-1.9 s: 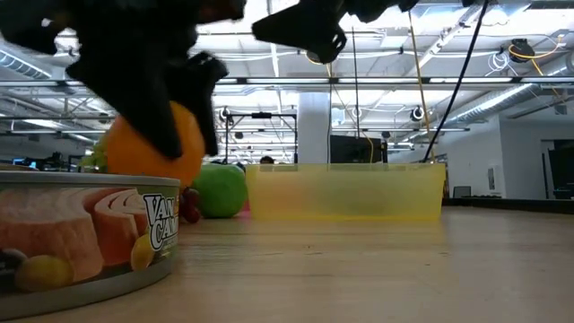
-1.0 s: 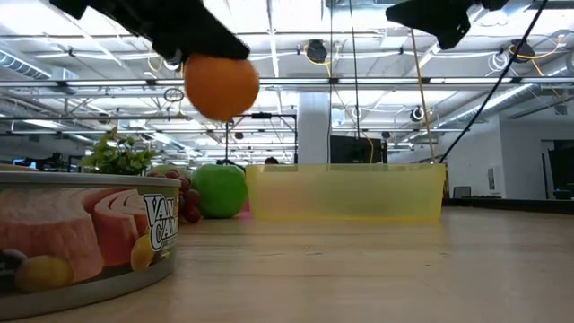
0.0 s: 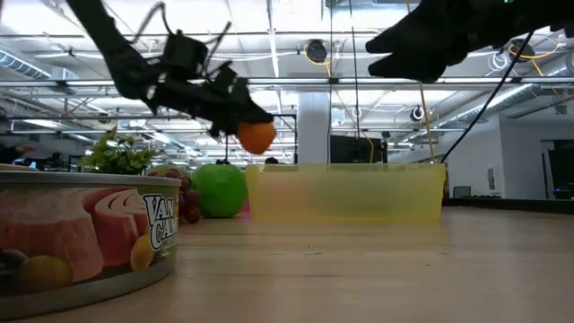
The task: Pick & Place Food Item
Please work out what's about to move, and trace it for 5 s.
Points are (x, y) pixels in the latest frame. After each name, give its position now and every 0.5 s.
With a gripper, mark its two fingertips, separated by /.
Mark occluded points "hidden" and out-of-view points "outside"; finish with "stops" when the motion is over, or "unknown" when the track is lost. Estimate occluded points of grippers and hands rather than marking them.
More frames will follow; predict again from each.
orange: (257, 135) (277, 151) (259, 175) (250, 182) (243, 187) stops
robot's left gripper: (264, 128)/(273, 120) (279, 147)/(292, 139) (262, 175)/(278, 169) (246, 189)/(264, 186) (245, 178)/(266, 174) (243, 138)/(263, 128) (225, 132)/(238, 120) (211, 141)/(226, 122) (211, 152)/(227, 136) (208, 176)/(224, 167) (208, 185)/(223, 179)
robot's right gripper: (362, 53)/(364, 75) (350, 77)/(357, 86) (347, 82)/(355, 88) (346, 82)/(355, 88) (347, 83)/(355, 89) (347, 83)/(356, 89) (346, 80)/(355, 87) stops

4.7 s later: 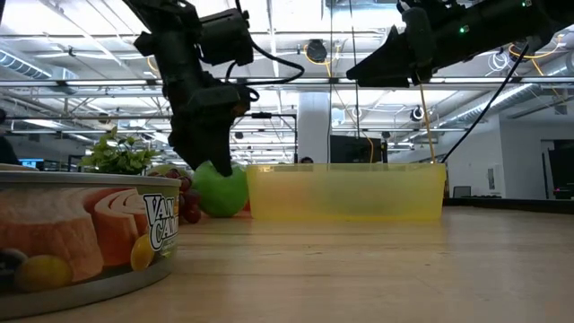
green apple: (221, 188) (220, 179) (220, 170) (238, 138) (256, 107) (260, 112) (259, 151) (254, 175) (248, 178) (242, 182) (240, 183)
robot's left gripper: (208, 185)/(223, 178) (207, 182)/(220, 175) (211, 165)/(225, 156) (209, 165)/(227, 150) (245, 114)/(262, 94) (243, 111)/(262, 97) (247, 156)/(267, 143) (244, 175)/(265, 163) (235, 177)/(258, 168) (229, 183)/(251, 176) (230, 183)/(252, 177)

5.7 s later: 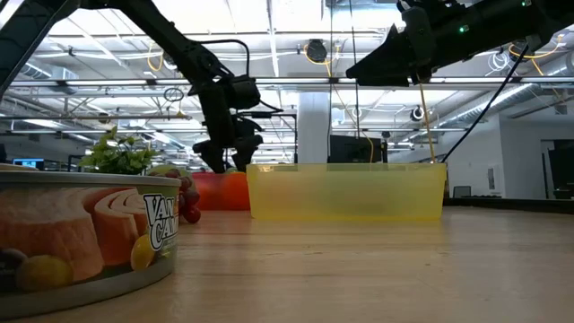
green Van Camp's tuna can: (56, 244) (56, 244) (56, 244) (56, 244) (56, 244) (56, 244) (59, 245) (62, 246) (90, 247) (108, 248) (123, 237)
robot's left gripper: (226, 180)/(247, 181) (227, 182)/(250, 180) (228, 172)/(249, 171) (220, 106)/(239, 97) (197, 85)/(204, 58) (144, 132)/(121, 82) (152, 137)/(122, 63) outside (117, 194)/(40, 94) (132, 74)/outside (110, 184)/outside

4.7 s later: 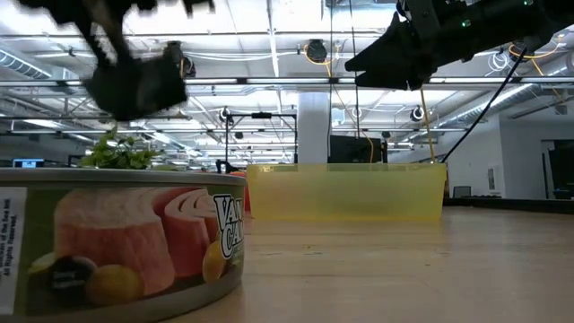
green Van Camp's tuna can: (108, 248) (133, 230) (159, 212) (159, 212) (159, 212) (161, 212) (171, 212) (182, 213) (167, 212) (165, 212) (183, 212)
robot's left gripper: (113, 112)/outside (145, 196)/(69, 109) (173, 156)/(156, 124) (163, 156)/(133, 141) (128, 170)/(127, 170) (123, 181)/(122, 181) (154, 178)/(154, 178) (144, 188)/(144, 188) (128, 202)/(127, 202) (116, 193)/(116, 193) (105, 216)/(105, 216)

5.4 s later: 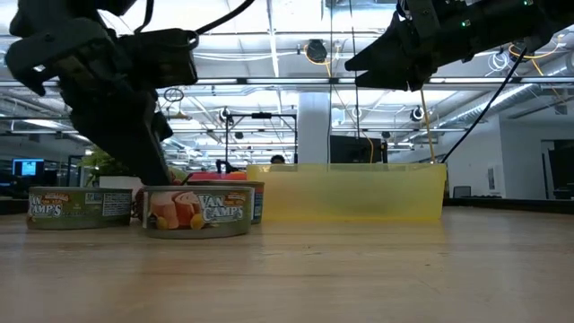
green Van Camp's tuna can: (197, 212) (202, 212) (202, 212) (200, 212) (199, 212) (199, 212) (199, 212) (199, 212) (196, 201) (194, 189) (192, 174)
robot's left gripper: (150, 199)/(150, 199) (182, 135)/(182, 135) (151, 190)/(151, 190) (150, 171)/(150, 171) (151, 179)/(151, 179) (149, 187)/(149, 187) (138, 199)/(138, 199) (136, 201)/(136, 201) (133, 202)/(133, 202) (128, 213)/(128, 213) (131, 216)/(131, 216)
robot's right gripper: (344, 70)/(352, 86) (344, 70)/(352, 86) (344, 70)/(352, 86) (344, 71)/(352, 87) (344, 71)/(352, 87) (344, 71)/(352, 87) (344, 68)/(351, 87) (328, 108)/(308, 109) (251, 243)/(236, 191) (246, 244)/(231, 195) (225, 217)/(217, 188)

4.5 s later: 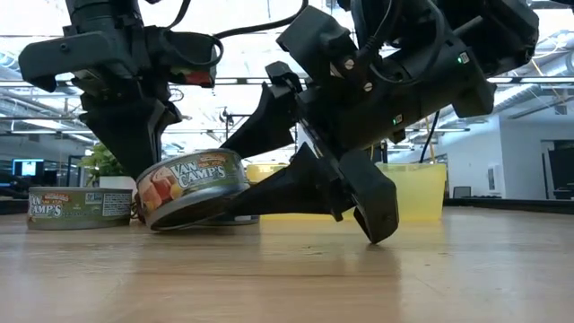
green Van Camp's tuna can: (194, 189) (192, 174) (211, 172) (296, 79) (350, 123) (350, 125) (361, 131) (374, 148) (376, 159) (373, 163) (371, 176)
yellow plastic bin: (345, 192) (345, 192) (345, 192) (345, 192) (351, 192) (360, 192) (361, 192) (361, 192) (359, 192) (354, 192) (352, 192)
robot's left gripper: (128, 213)/(128, 213) (131, 216)/(131, 216) (147, 212)/(147, 212) (209, 107)/(209, 107) (234, 67)/(234, 66) (236, 87)/(236, 86) (232, 102)/(232, 101) stops
robot's right gripper: (246, 244)/(231, 195) (225, 217)/(217, 188) (235, 190)/(228, 167) (305, 83)/(304, 73) (371, 144)/(372, 130) (364, 142)/(363, 127) (375, 131)/(372, 119) (398, 160)/(392, 148) (395, 172)/(382, 146) (397, 176)/(391, 151) (398, 158)/(394, 137)

